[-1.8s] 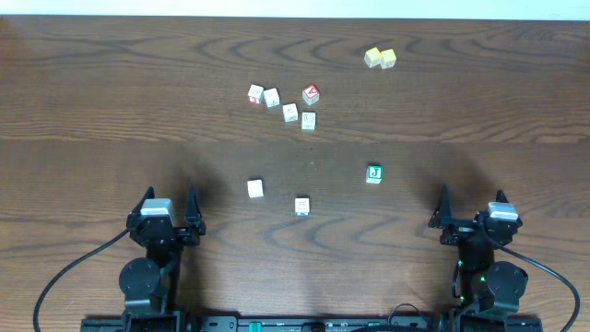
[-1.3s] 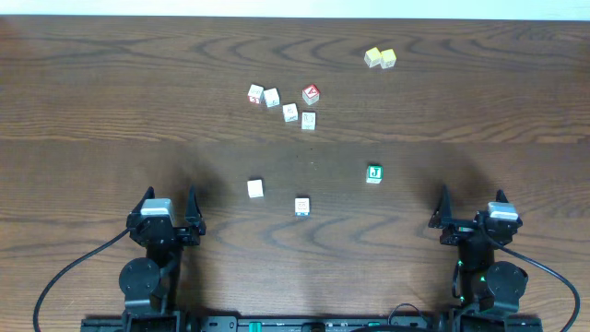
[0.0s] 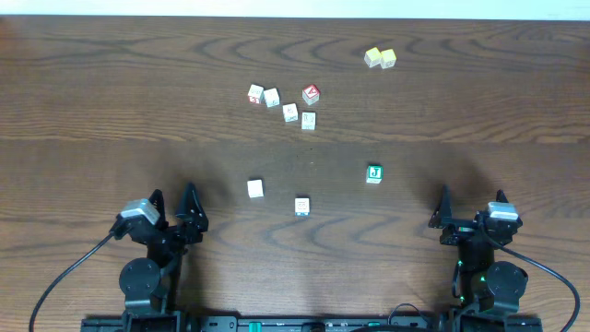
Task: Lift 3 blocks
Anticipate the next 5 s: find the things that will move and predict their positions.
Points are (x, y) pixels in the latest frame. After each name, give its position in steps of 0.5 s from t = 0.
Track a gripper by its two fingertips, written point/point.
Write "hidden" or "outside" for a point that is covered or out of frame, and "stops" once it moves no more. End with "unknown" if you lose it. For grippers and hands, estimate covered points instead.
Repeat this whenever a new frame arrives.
robot's left gripper: (161, 192)/(190, 185) (181, 189)/(205, 186) (181, 190)/(212, 179) (179, 186)/(212, 175) (166, 187)/(200, 177) stops
robot's right gripper: (445, 186)/(496, 192) (445, 186)/(496, 192) (445, 186)/(496, 192) (445, 186)/(497, 192) (446, 186)/(497, 192) (425, 188)/(468, 183) (426, 193)/(468, 170) (402, 145)/(444, 139) (336, 154)/(378, 145) (355, 167)/(388, 170) (365, 174)/(388, 175)

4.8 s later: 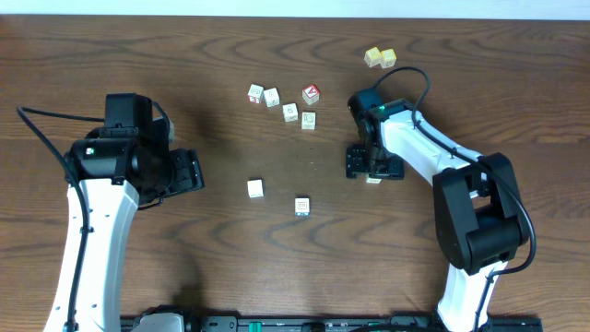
robot's right gripper: (356, 176)/(387, 177) (367, 172)/(383, 173) (365, 175)/(376, 176) (368, 170)/(379, 171) (368, 167)/(380, 167) (368, 166)/(380, 167) (365, 171)/(389, 172) (341, 159)/(371, 157) (287, 198)/(316, 195) (286, 205)/(314, 207) (296, 208)/(312, 210)

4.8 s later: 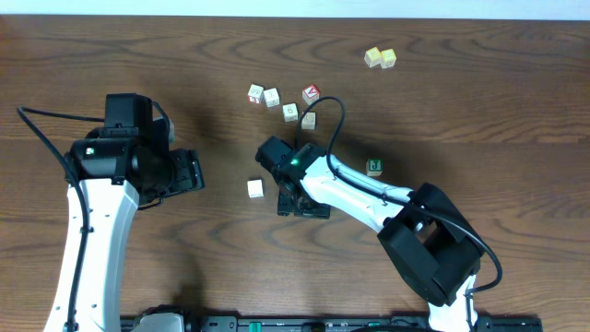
white block with blue side: hidden (313, 201) (343, 177) (347, 173) (351, 170) stops
robot's right gripper: (292, 209)/(317, 211) (309, 201)/(320, 202) (338, 177)/(349, 178) (344, 173)/(356, 173) (345, 172)/(361, 172) (338, 141)/(366, 140) (440, 107)/(494, 125) (461, 139)/(514, 161) (458, 145)/(511, 166) stops

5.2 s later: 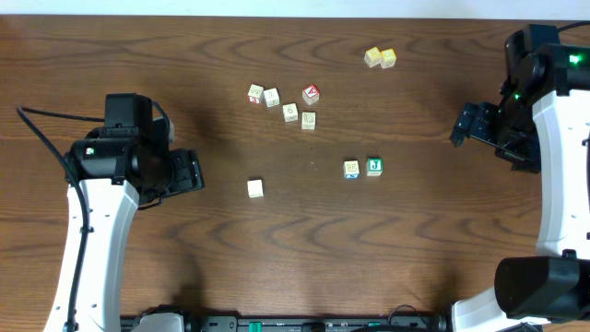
plain white block: (255, 188) (255, 188) (255, 188) (255, 188) (255, 188) (256, 188) (261, 186) (277, 179) hidden hidden (326, 174)
robot's left gripper: (165, 187)/(200, 176) (165, 187)/(200, 176) (176, 173)/(208, 161) (230, 177)/(262, 169) (238, 191)/(266, 186) (245, 192)/(263, 189) (250, 189)/(261, 187) (282, 178)/(293, 177) (308, 168)/(319, 168) (320, 174)/(331, 175) (320, 169)/(336, 170)

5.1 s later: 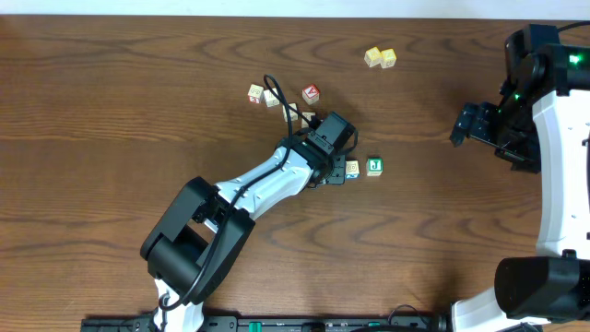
robot's left gripper: (320, 169)/(336, 170) (315, 148)/(335, 147) (194, 158)/(226, 141) (172, 178)/(204, 158) (172, 182)/(204, 161) (172, 183)/(204, 163) (192, 178)/(208, 170) (229, 165)/(234, 163) (267, 151)/(268, 151) (290, 165)/(291, 165) (295, 168)/(296, 167)
robot's right gripper: (458, 145)/(510, 166) (458, 145)/(510, 166) (458, 145)/(510, 166) (458, 145)/(510, 166) (454, 132)/(505, 154) (435, 119)/(484, 137) (410, 140)/(424, 143) (414, 148)/(414, 148) (413, 146)/(413, 146) (403, 157)/(403, 157) (396, 166)/(396, 166)

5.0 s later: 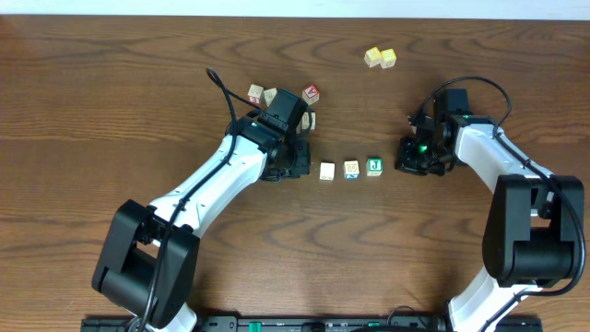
robot's left gripper: (295, 168)/(296, 167) (275, 167)/(277, 167) (267, 171)/(268, 170) (270, 166)/(271, 166) (279, 165)/(281, 165) (292, 169)/(293, 169) (304, 174)/(305, 174) (311, 173)/(313, 173) (314, 167)/(316, 167) (314, 167)/(316, 167) (314, 171)/(315, 171)
robot's right gripper: (396, 166)/(396, 166) (394, 169)/(394, 169) (394, 171)/(394, 171) (393, 169)/(393, 169) (391, 167)/(391, 167) (386, 164)/(386, 164) (386, 163)/(386, 163) (386, 163)/(386, 163) (378, 165)/(378, 165) stops

